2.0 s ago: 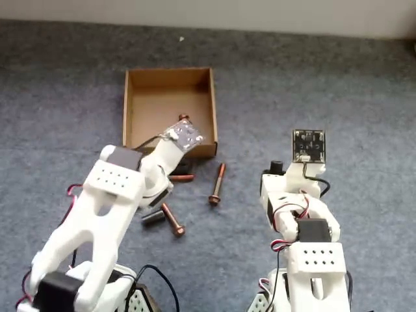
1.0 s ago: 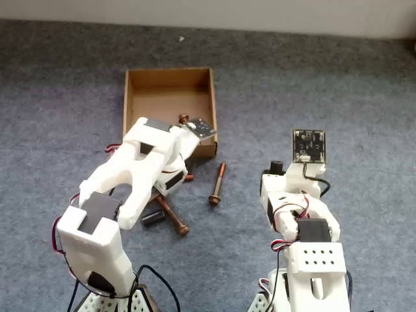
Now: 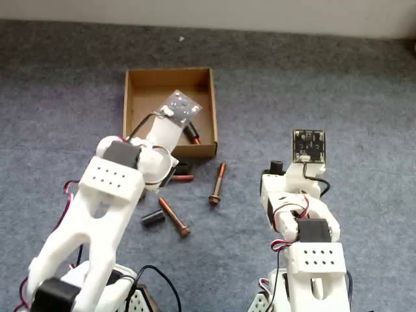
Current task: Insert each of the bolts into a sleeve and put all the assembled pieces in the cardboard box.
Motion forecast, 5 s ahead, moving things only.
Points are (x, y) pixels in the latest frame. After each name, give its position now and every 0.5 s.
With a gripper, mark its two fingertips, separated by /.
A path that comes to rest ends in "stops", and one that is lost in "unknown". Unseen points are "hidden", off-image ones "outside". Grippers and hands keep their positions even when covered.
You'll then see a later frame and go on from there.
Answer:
copper bolt: (151, 187) (168, 161) (169, 156) (176, 158) (184, 164) (183, 164) (182, 163) (181, 163) (184, 165) (187, 176) (198, 173)
black sleeve: (276, 170) (266, 168) (242, 172) (214, 181) (202, 184) (198, 185) (195, 185) (193, 181) (191, 175) (188, 177) (199, 174)
left gripper: (153, 175)/(161, 182) (161, 156)/(173, 160) (161, 149)/(177, 153) (167, 151)/(185, 155) (174, 156)/(194, 161) (174, 155)/(193, 160) (171, 154)/(191, 159) (170, 154)/(190, 158) (174, 156)/(194, 161) (175, 161)/(202, 173) (159, 155)/(190, 170)
right gripper: (268, 171)/(284, 172) (258, 169)/(274, 169) (234, 172)/(250, 170) (205, 181)/(221, 175) (193, 186)/(207, 175) (190, 189)/(202, 176) (187, 189)/(198, 174) (185, 185)/(196, 168) (185, 179)/(196, 161) (183, 183)/(192, 164) (190, 180)/(202, 162)

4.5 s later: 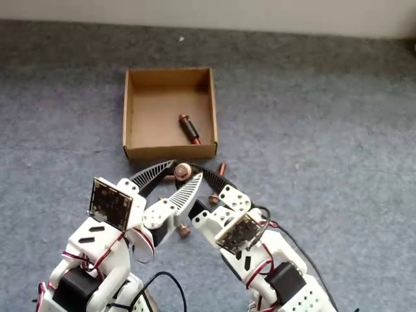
copper bolt with black sleeve: (189, 129) (189, 129) (189, 129) (189, 129) (189, 129) (189, 129) (189, 130) (179, 130) (172, 130) stops
copper bolt: (187, 176) (198, 173) (201, 175) (198, 162) (191, 139) (194, 129) hidden hidden (204, 126) stops
black sleeve: (188, 177) (199, 174) (202, 176) (198, 163) (191, 140) hidden hidden hidden (204, 134) stops
left gripper: (175, 161)/(202, 173) (159, 155)/(190, 170) (114, 172)/(132, 177) (98, 178)/(111, 180) (100, 178)/(113, 181) (101, 177)/(114, 181) (101, 177)/(114, 181) (100, 177)/(112, 181) (79, 179)/(91, 180) (65, 180)/(77, 180) (65, 180)/(77, 180)
right gripper: (183, 183)/(192, 164) (190, 180)/(202, 162) (191, 178)/(205, 164) (188, 164)/(203, 153) (182, 142)/(197, 133) (185, 133)/(200, 124) (188, 131)/(206, 122) (192, 127)/(211, 119) (168, 160)/(183, 149) (151, 196)/(159, 182) (152, 217)/(151, 201)

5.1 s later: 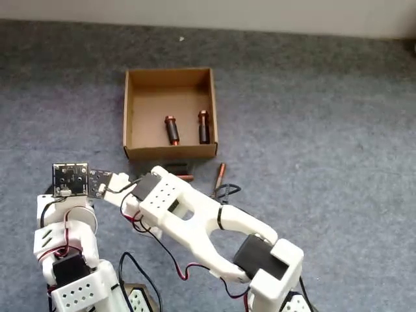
black sleeve: hidden hidden hidden hidden hidden (234, 165) (267, 155) (273, 156) (278, 156) (284, 156) (287, 155)
left gripper: (65, 180)/(77, 180) (65, 180)/(77, 180) (41, 190)/(52, 187) (36, 192)/(47, 188) (37, 191)/(48, 187) (62, 182)/(73, 181) (112, 181)/(123, 187) (131, 190)/(141, 201) (144, 199)/(149, 216) (161, 206)/(161, 224) (171, 213)/(169, 230)
right gripper: (152, 221)/(150, 205) (153, 225)/(149, 211) (154, 224)/(150, 212) (157, 214)/(156, 202) (162, 202)/(163, 189) (215, 176)/(226, 168) (258, 158)/(275, 156) (264, 159)/(281, 158) (270, 158)/(286, 158) (276, 157)/(292, 158) (278, 157)/(294, 157)

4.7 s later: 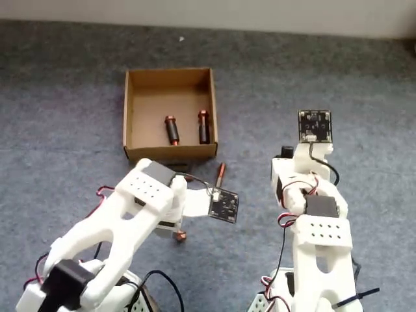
copper bolt: (173, 220) hidden hidden hidden hidden hidden (174, 163) (171, 156) (165, 149) (162, 144) (167, 149)
black sleeve: (287, 155) (287, 155) (287, 155) (287, 155) (287, 155) (283, 155) (277, 154) (252, 158) (231, 164) (213, 170) (200, 178)
left gripper: (168, 209)/(166, 228) (173, 216)/(170, 232) (178, 222)/(174, 236) (179, 219)/(177, 228) (180, 196)/(183, 204) (181, 174)/(188, 182) (171, 159)/(184, 165) (163, 150)/(179, 155) (156, 144)/(174, 147) (150, 140)/(170, 142) (151, 144)/(174, 145)
right gripper: (278, 157)/(294, 157) (278, 157)/(294, 157) (278, 157)/(294, 157) (278, 157)/(294, 157) (278, 157)/(294, 157) (275, 156)/(291, 157) (268, 155)/(285, 155) (243, 159)/(260, 157) (222, 165)/(238, 160) (203, 172)/(220, 164) (191, 181)/(207, 169)

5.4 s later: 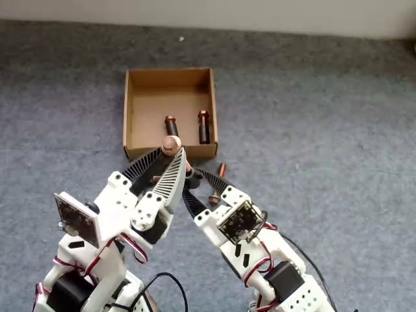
copper bolt: (177, 154) (184, 157) (190, 159) (205, 158) (217, 154) (223, 152) (225, 151) (225, 147) (226, 130) (215, 102) (196, 111)
black sleeve: (192, 179) (195, 174) (199, 170) (208, 162) (217, 157) (223, 154) (225, 153) (225, 150) (225, 133) (215, 105) (195, 112)
left gripper: (162, 146)/(183, 148) (169, 150)/(189, 153) (176, 153)/(195, 157) (187, 156)/(205, 162) (193, 157)/(209, 165) (173, 146)/(182, 150) (137, 153)/(145, 156) (109, 174)/(120, 177) stops
right gripper: (183, 186)/(196, 168) (187, 182)/(198, 165) (190, 178)/(200, 161) (201, 170)/(214, 153) (208, 160)/(227, 147) (213, 154)/(234, 145) (215, 151)/(237, 144) (215, 148)/(237, 141) (215, 131)/(237, 125) (204, 105)/(225, 97) (186, 113)/(203, 105)

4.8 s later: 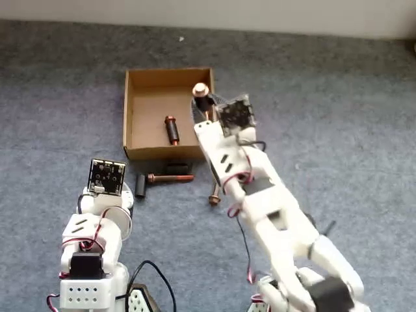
copper bolt: (203, 101) (184, 126) hidden (190, 124) stops
black sleeve: (203, 102) (183, 127) (187, 130) (191, 132) (192, 132) hidden hidden hidden hidden (192, 132) (192, 132)
black sleeve: (177, 168) (177, 168) (177, 168) hidden hidden hidden hidden hidden hidden hidden (275, 158)
copper bolt: (170, 177) (170, 177) (170, 177) (170, 177) hidden (170, 177) (171, 181) (172, 190) (173, 196) stops
left gripper: (110, 176)/(121, 179) (110, 176)/(121, 179) (110, 176)/(120, 179) (91, 180)/(102, 181) (87, 181)/(99, 181) (87, 181)/(99, 181) (87, 181)/(99, 181) (87, 181)/(99, 181) (87, 181)/(99, 181) (87, 181)/(99, 181) (105, 171)/(119, 177)
right gripper: (194, 102)/(211, 95) (176, 129)/(191, 121) (175, 126)/(197, 118) (160, 172)/(178, 161) (161, 176)/(176, 163) (169, 175)/(180, 162) (172, 177)/(182, 163) (176, 180)/(184, 167) (186, 173)/(196, 163) (217, 177)/(230, 169) (253, 165)/(268, 163)

